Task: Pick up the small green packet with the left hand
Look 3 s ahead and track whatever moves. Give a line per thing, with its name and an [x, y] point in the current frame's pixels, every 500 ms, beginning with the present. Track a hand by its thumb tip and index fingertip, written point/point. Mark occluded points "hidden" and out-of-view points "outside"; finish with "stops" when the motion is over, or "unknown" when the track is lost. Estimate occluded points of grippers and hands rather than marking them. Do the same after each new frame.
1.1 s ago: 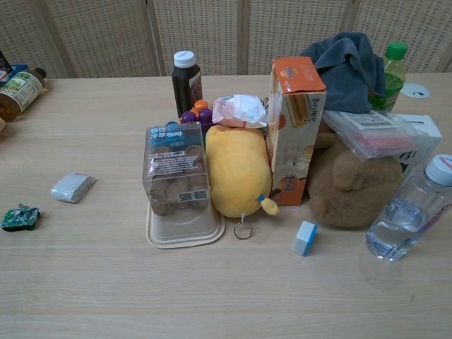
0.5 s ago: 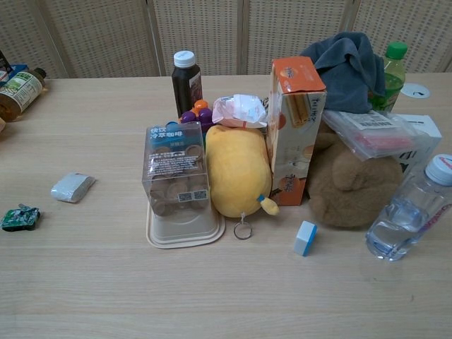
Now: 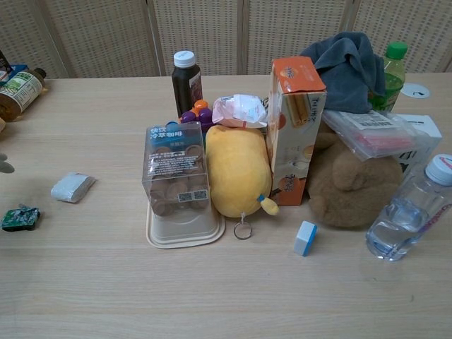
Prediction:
small green packet: [20, 218] [20, 218] [20, 218] [22, 215] [22, 187] [16, 129] [13, 69]
left robot hand: [0, 222]/[13, 170] [0, 240]/[21, 198] [19, 233]/[41, 201] [23, 227]/[32, 202] [21, 197]/[21, 171] [16, 141]/[10, 110] [13, 84]/[5, 45]

